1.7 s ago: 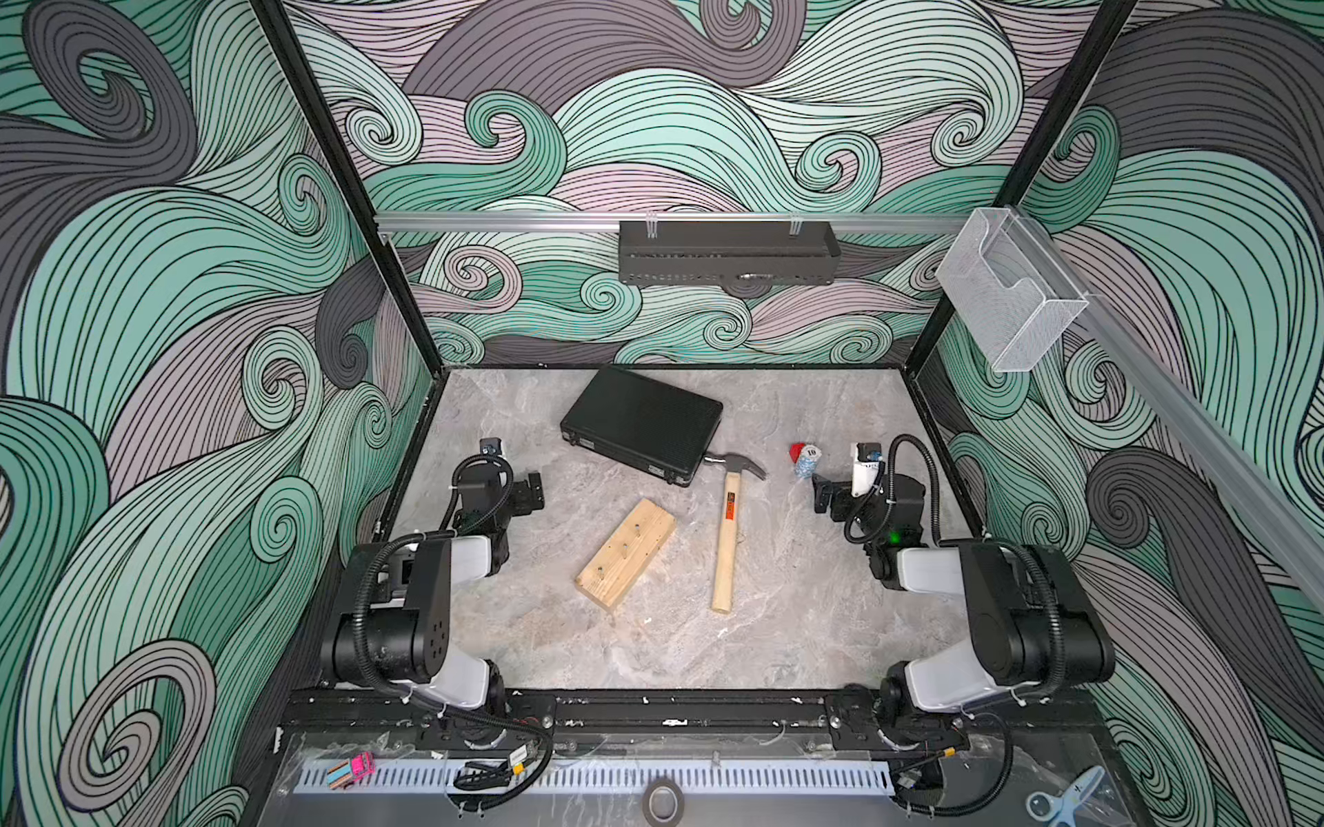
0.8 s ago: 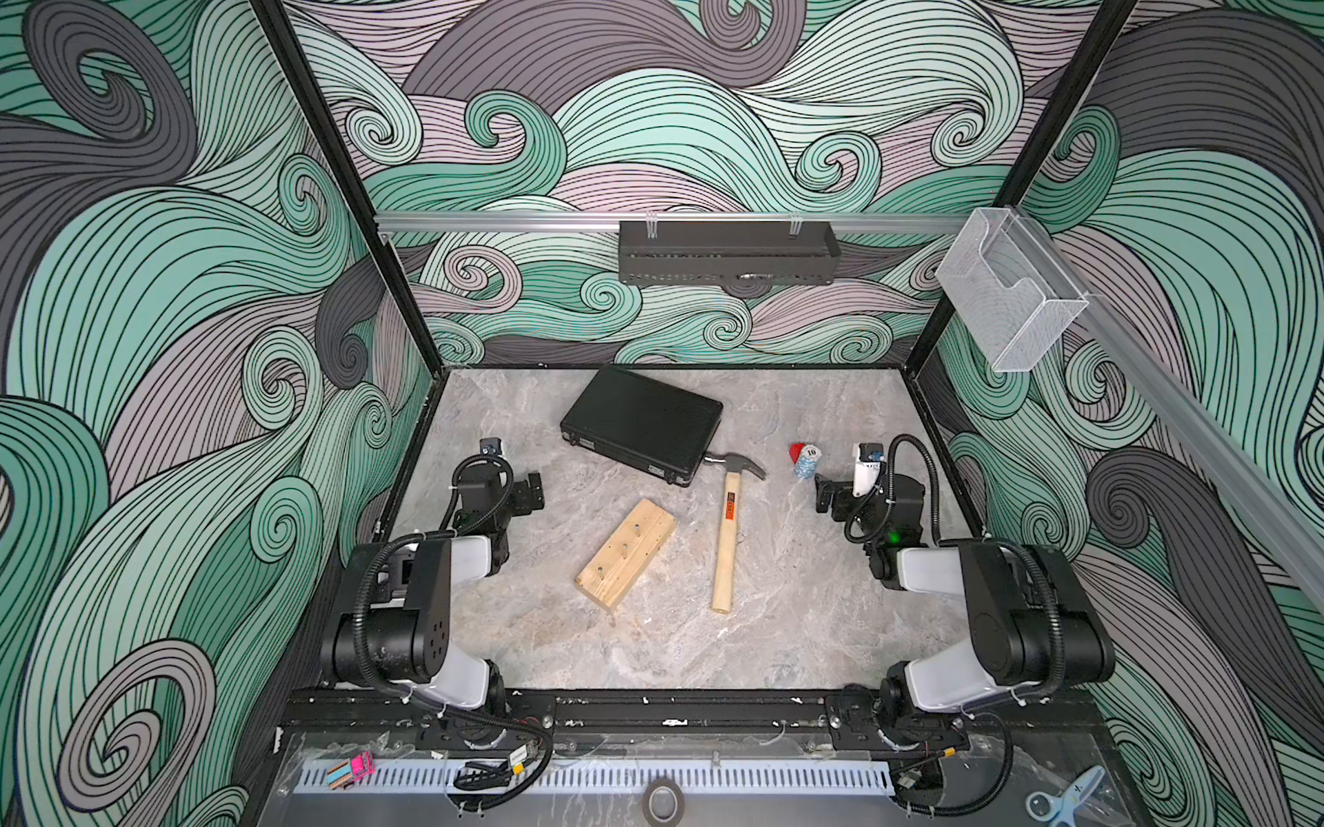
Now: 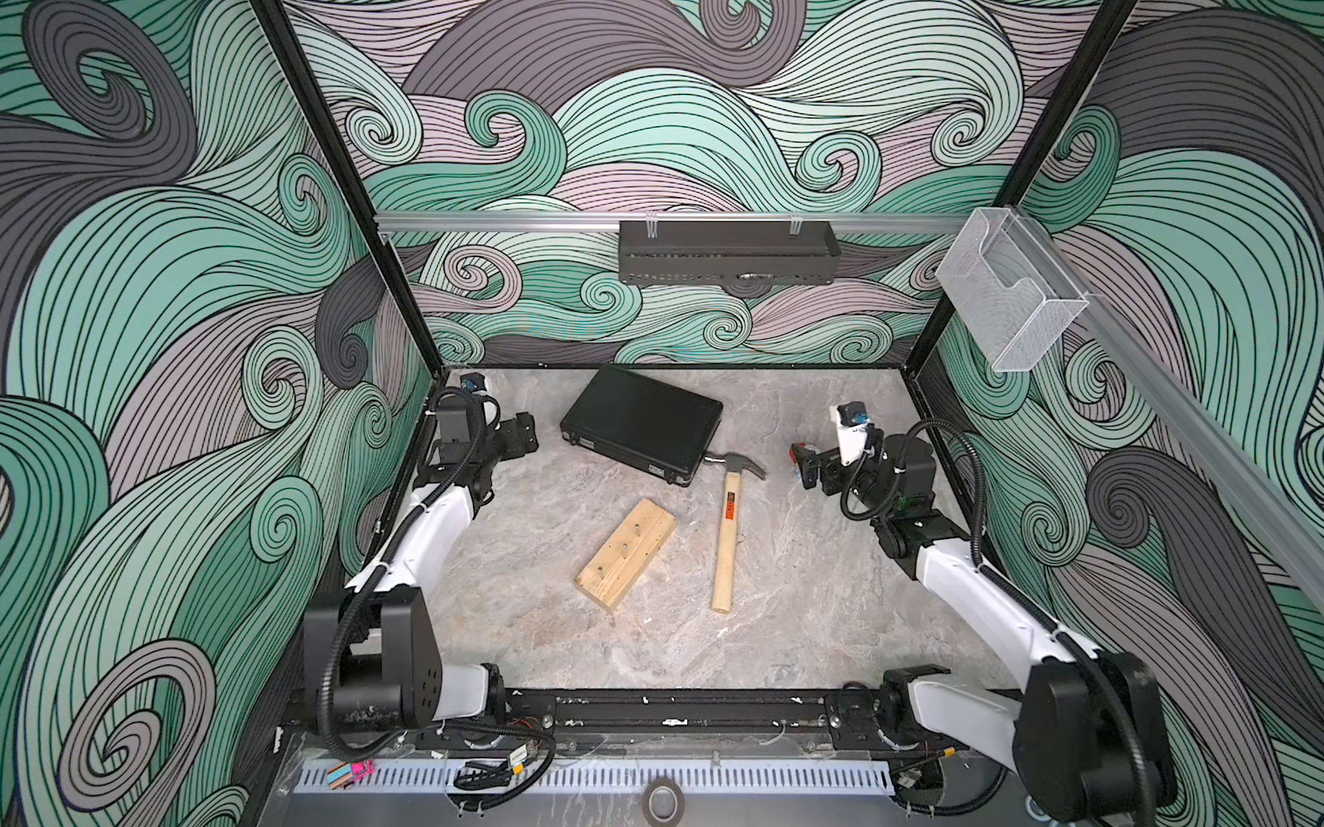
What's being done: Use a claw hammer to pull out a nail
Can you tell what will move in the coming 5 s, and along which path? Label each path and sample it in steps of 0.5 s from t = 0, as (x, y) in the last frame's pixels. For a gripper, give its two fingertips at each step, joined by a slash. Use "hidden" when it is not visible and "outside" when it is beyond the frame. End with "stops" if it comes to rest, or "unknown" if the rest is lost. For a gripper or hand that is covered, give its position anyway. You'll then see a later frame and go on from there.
robot's left gripper: (489, 430)/(532, 420) (536, 522)/(572, 502) (545, 567)/(579, 539) (546, 558)/(580, 531) stops
robot's right gripper: (792, 447)/(839, 430) (716, 535)/(732, 486) (748, 584)/(740, 529) (741, 599)/(725, 545) (735, 599)/(718, 548) (733, 598)/(716, 549) (722, 591)/(708, 548) (715, 587)/(708, 550) (714, 590)/(707, 550) (717, 595)/(704, 554) (708, 588)/(699, 553)

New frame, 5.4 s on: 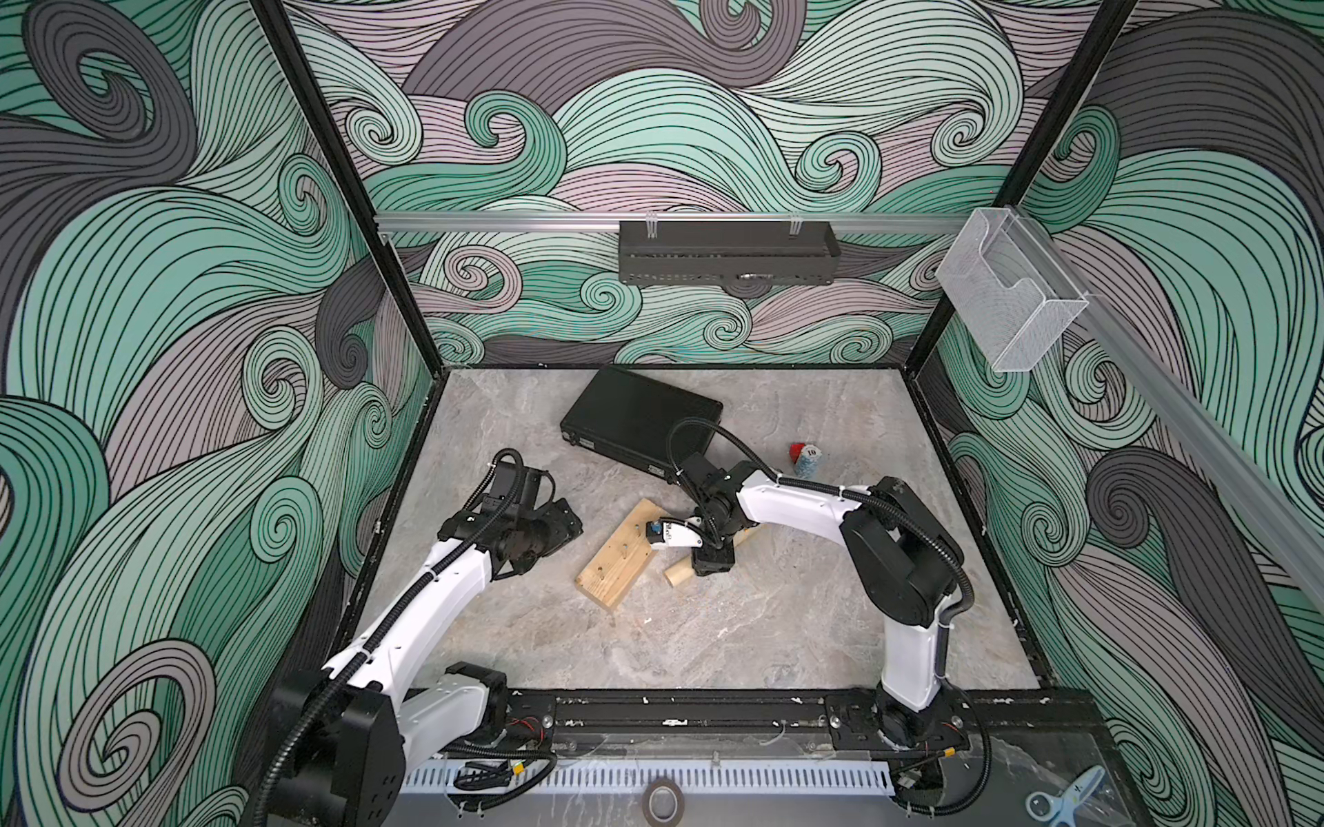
claw hammer with wooden handle: (741, 533) (760, 547) (769, 557) (772, 554) (773, 548) (774, 543) (771, 541) (764, 536) (762, 534) (755, 533) (748, 530)
robot's left gripper: (544, 549)/(579, 524) (543, 548)/(579, 523) (543, 548)/(579, 523) (544, 540)/(581, 517) (591, 495)/(620, 492) (667, 506)/(691, 526) (713, 517)/(736, 548) (726, 507)/(752, 542) (726, 510)/(751, 544) (736, 510)/(757, 539) (747, 511)/(761, 533)
robot's right gripper: (700, 574)/(700, 547) (705, 552)/(709, 537) (711, 542)/(720, 526) (710, 536)/(718, 523) (714, 506)/(723, 495) (738, 493)/(749, 483) (753, 493)/(766, 484) (752, 488)/(766, 480) (755, 487)/(769, 480) (751, 492)/(764, 485) (749, 496)/(760, 489)

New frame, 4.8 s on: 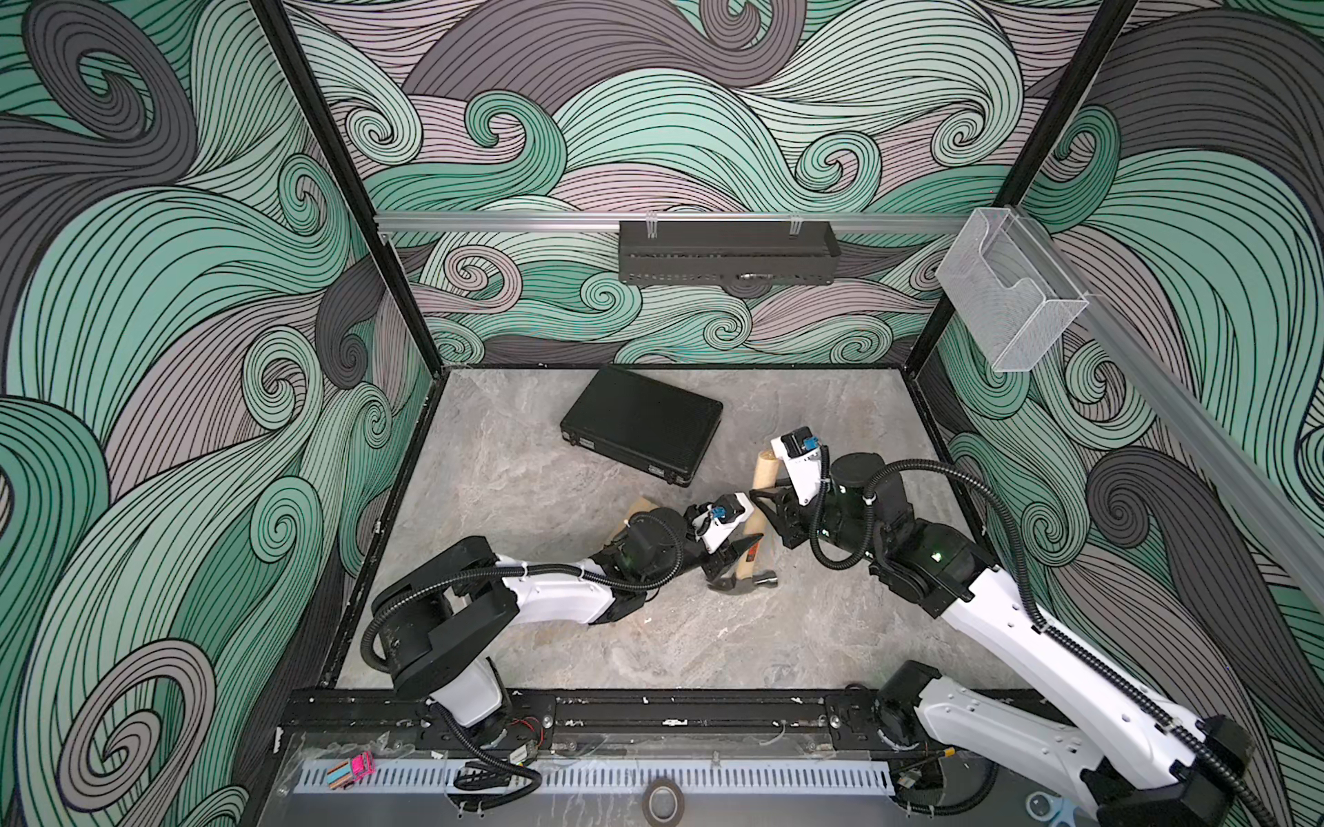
wooden block with nails: (625, 552) (625, 552) (625, 552) (625, 552) (625, 552) (625, 552) (625, 552) (633, 556) (654, 569) stops
robot's left gripper: (743, 509)/(759, 532) (747, 510)/(757, 526) (747, 511)/(757, 525) (748, 513)/(757, 528) (708, 482)/(745, 521) (565, 488)/(607, 479) (589, 518)/(621, 507) (636, 524)/(667, 520) (683, 540)/(712, 544) (689, 528)/(719, 532) (596, 519)/(626, 509)
robot's right gripper: (751, 494)/(764, 487) (748, 498)/(758, 491) (742, 495)/(762, 481) (740, 483)/(749, 475) (738, 492)/(746, 483) (736, 490)/(744, 480) (740, 493)/(748, 483) (743, 494)/(752, 484) (746, 504)/(752, 491) (744, 519)/(748, 504) (719, 510)/(721, 495)

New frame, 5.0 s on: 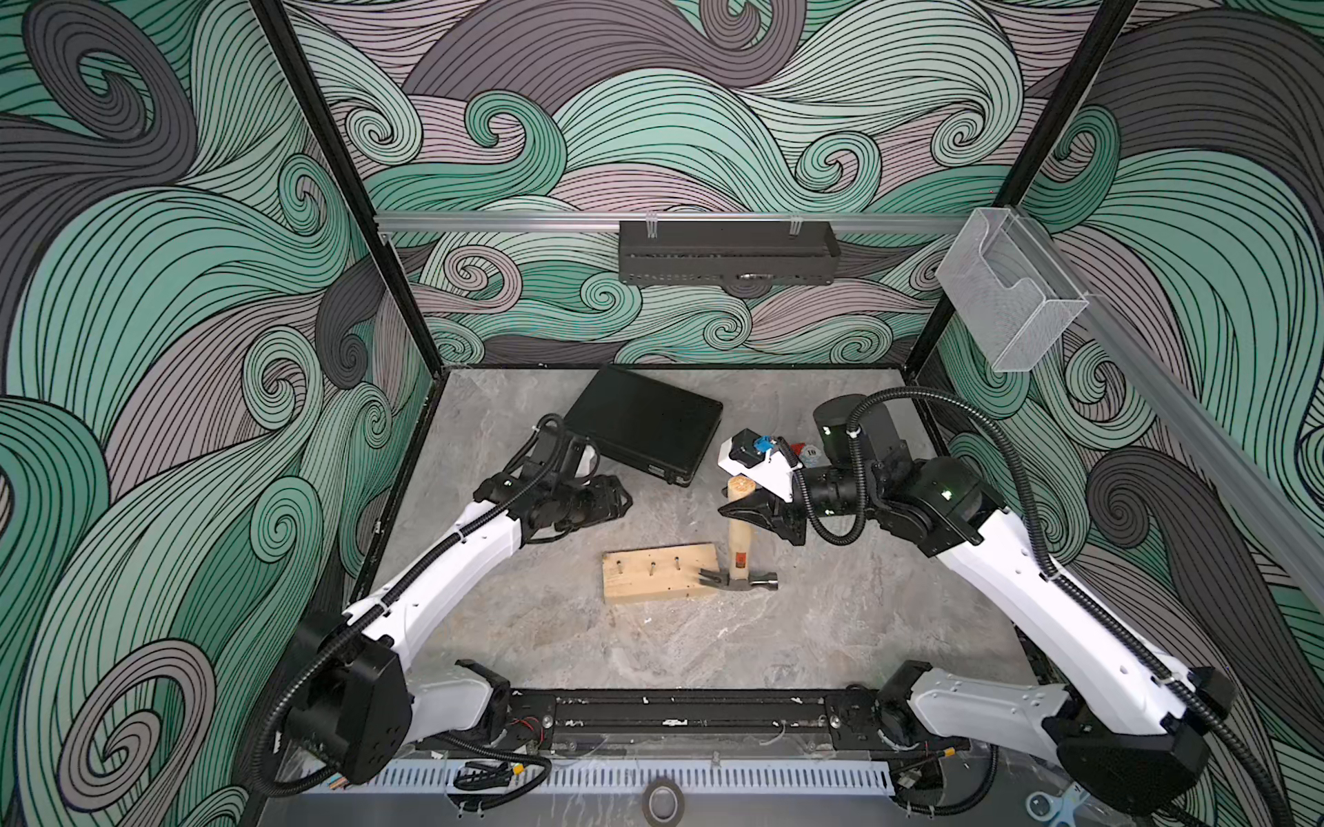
claw hammer with wooden handle: (739, 544) (716, 538) (707, 535) (713, 530) (698, 528) (688, 526) (693, 523) (696, 523) (702, 525) stops
robot's left gripper: (602, 511)/(632, 501) (569, 574)/(597, 562) (580, 582)/(606, 570) (590, 579)/(609, 570) (594, 576)/(612, 568) (600, 568)/(615, 560) (603, 546)/(618, 540) (590, 547)/(613, 539) (587, 568)/(609, 560) stops
robot's right gripper: (721, 510)/(724, 496) (692, 508)/(693, 493) (673, 508)/(675, 493) (693, 511)/(695, 495) (674, 509)/(676, 494) (657, 506)/(659, 491) (668, 488)/(672, 475) (675, 489)/(680, 475) (684, 491)/(689, 478) stops

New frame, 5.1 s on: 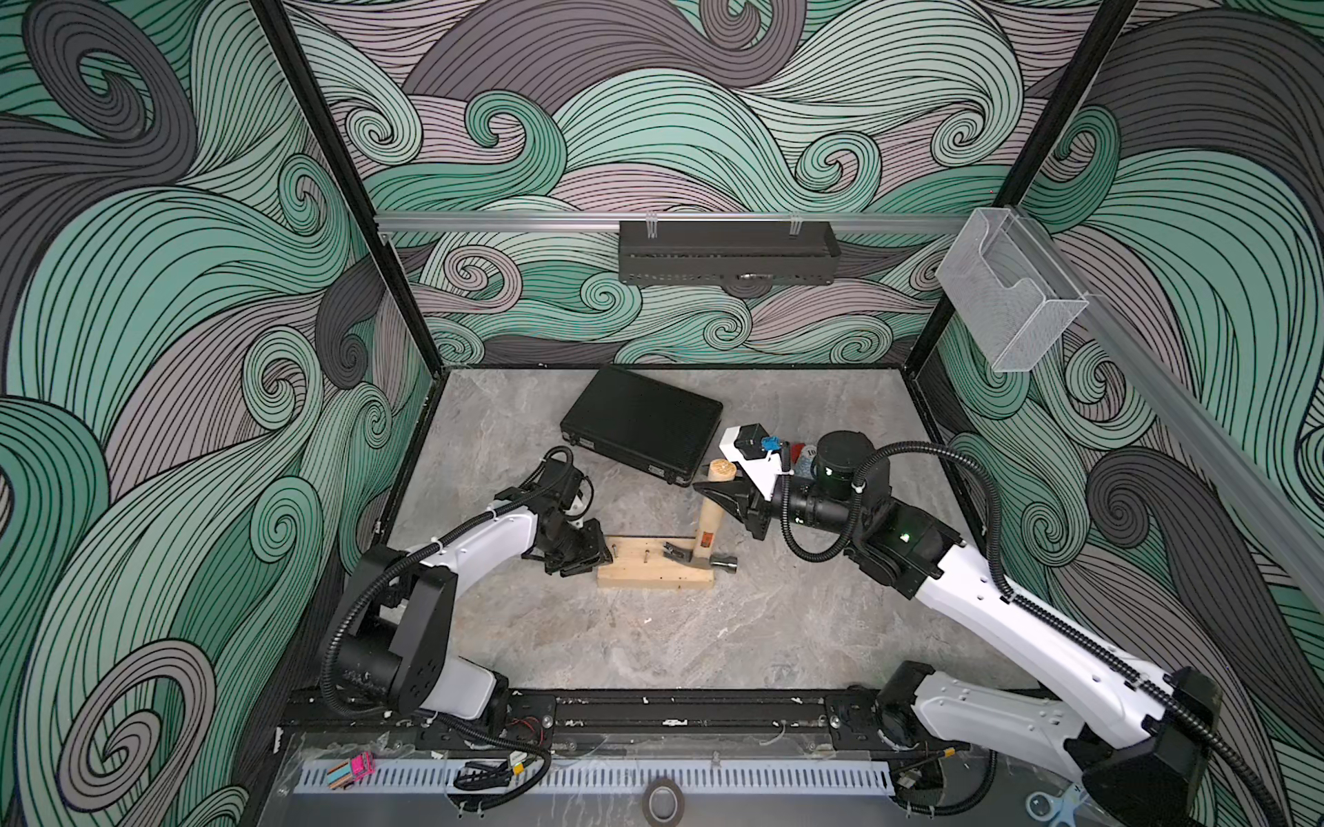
claw hammer with wooden handle: (710, 525) (714, 525) (720, 525) (724, 527) (728, 527) (730, 527) (732, 528) (735, 529) stops
robot's right gripper: (694, 485)/(700, 473) (701, 485)/(707, 473) (712, 487)/(717, 474) (719, 489)/(725, 477) (725, 488)/(731, 476) (729, 488)/(735, 476) (732, 487)/(738, 476) (735, 488)/(741, 476) (738, 486)/(744, 476) (743, 488)/(750, 477) (750, 491)/(757, 480)

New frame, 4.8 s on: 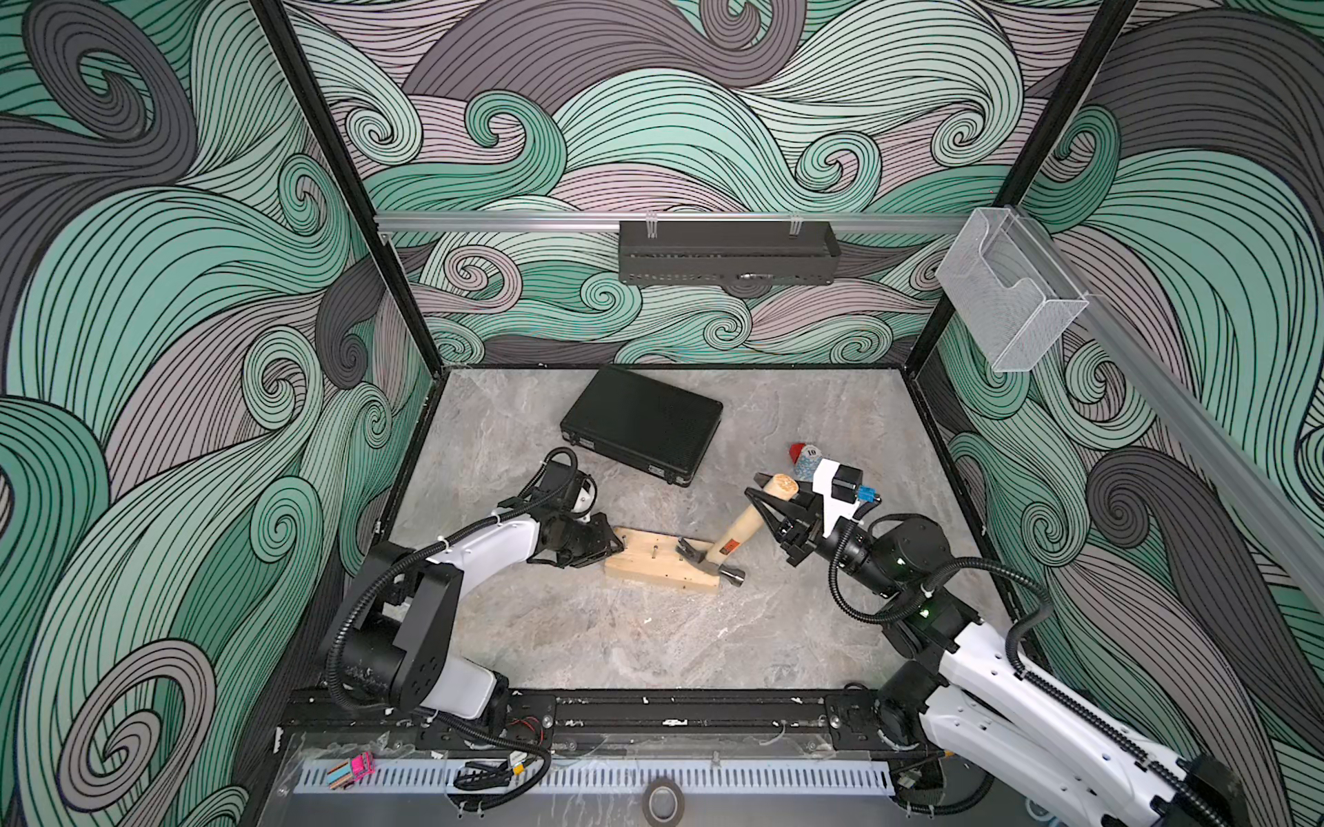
robot's right gripper: (747, 489)/(754, 478) (752, 491)/(759, 480) (754, 492)/(761, 481) (757, 493)/(765, 483) (763, 494)/(771, 484) (768, 495)/(775, 485) (774, 498)/(782, 488) (780, 499)/(788, 490) (792, 503)/(800, 495) stops

